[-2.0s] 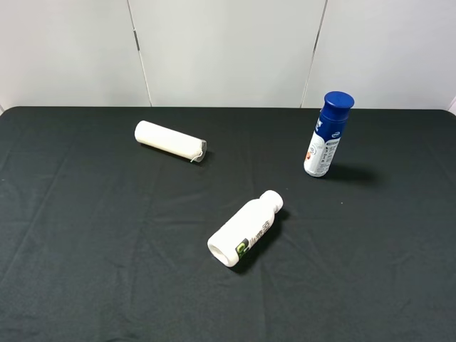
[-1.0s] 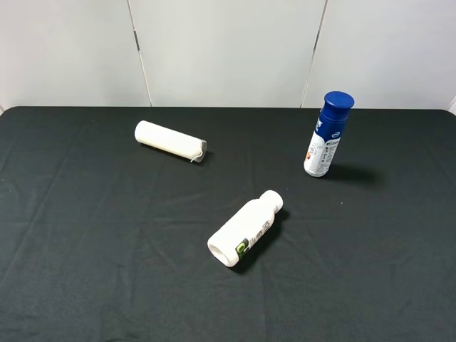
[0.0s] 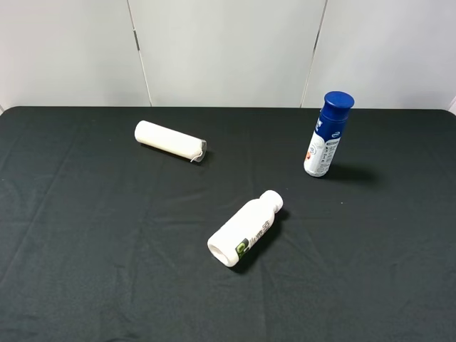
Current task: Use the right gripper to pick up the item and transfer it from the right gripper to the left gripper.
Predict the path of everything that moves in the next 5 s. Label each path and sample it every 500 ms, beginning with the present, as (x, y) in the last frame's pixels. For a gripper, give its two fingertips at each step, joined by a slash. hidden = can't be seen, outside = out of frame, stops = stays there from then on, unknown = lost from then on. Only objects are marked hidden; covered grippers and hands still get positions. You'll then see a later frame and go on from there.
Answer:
blue and white yogurt bottle: (327, 135) (327, 135) (327, 135) (327, 135) (327, 135) (327, 135) (327, 135) (327, 135) (326, 135) (331, 121) (331, 87)
right gripper: outside (403, 62)/(455, 46) (356, 78)/(415, 63) (330, 95)/(381, 85) (315, 109)/(363, 98) (310, 124)/(355, 112) (306, 132)/(351, 121) (308, 133)/(349, 122) (316, 132)/(343, 125) (322, 118)/(347, 110) (321, 81)/(349, 77)

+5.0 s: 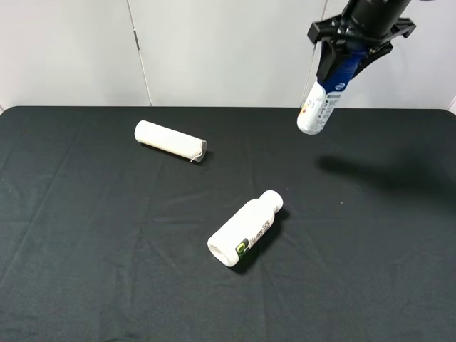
blue and white yogurt bottle: (331, 87) (324, 57) (256, 63) (223, 95) (197, 117) (194, 111) (191, 105) (190, 87) (190, 85) (188, 85) (185, 83)
left gripper: outside outside outside outside outside outside outside (44, 147)/(0, 89) (129, 138)/(86, 83) (182, 139)/(140, 81) (202, 139)/(160, 82)
right gripper: (321, 81)/(349, 77) (313, 50)/(343, 47) (244, 60)/(276, 53) (214, 91)/(242, 81) (190, 114)/(216, 101) (188, 107)/(213, 95) (185, 100)/(210, 89) (190, 79)/(213, 69) (190, 76)/(214, 67) (189, 75)/(213, 66) (186, 73)/(209, 64)

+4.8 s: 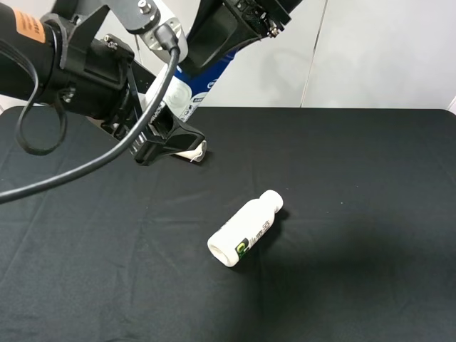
left gripper: (202, 139)/(160, 82) (201, 140)/(159, 83) (195, 134)/(161, 89) (192, 134)/(160, 92) stops
right gripper: (187, 73)/(210, 65) (183, 71)/(207, 62) (181, 70)/(206, 61) (184, 75)/(217, 62) (187, 70)/(227, 53) (197, 35)/(243, 17) (247, 25)/(292, 8) (337, 57)/(374, 39) (427, 90)/(455, 71) outside outside

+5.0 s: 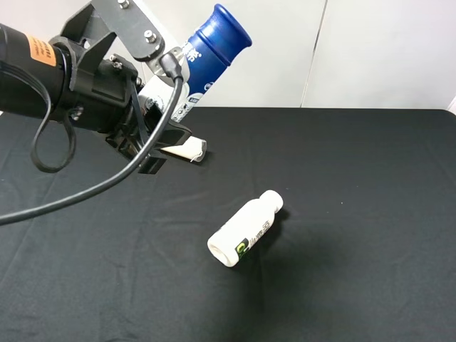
blue and white yogurt bottle: (180, 83) (180, 83) (180, 84) (179, 88) (127, 75) (63, 73) (27, 92) (45, 126) (60, 156) (65, 179) (67, 188)
left gripper: (190, 135)/(160, 94) (190, 135)/(160, 94) (189, 135)/(159, 95) (188, 139)/(158, 98) (141, 124)/(100, 86) (81, 119)/(36, 87) (44, 133)/(3, 106) (60, 154)/(23, 133) (75, 179)/(41, 162) (80, 201)/(48, 185) (81, 210)/(49, 195)

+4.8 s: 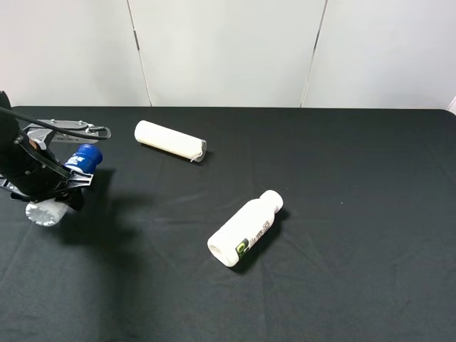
blue and white yogurt bottle: (65, 186) (71, 194) (77, 200) (81, 202) (85, 204) stops
left gripper: (80, 207)/(47, 192) (85, 215)/(53, 200) (90, 218)/(56, 205) (96, 211)/(51, 202) (102, 204)/(46, 199) (78, 148)/(22, 141) (9, 96)/(0, 89) outside outside outside outside

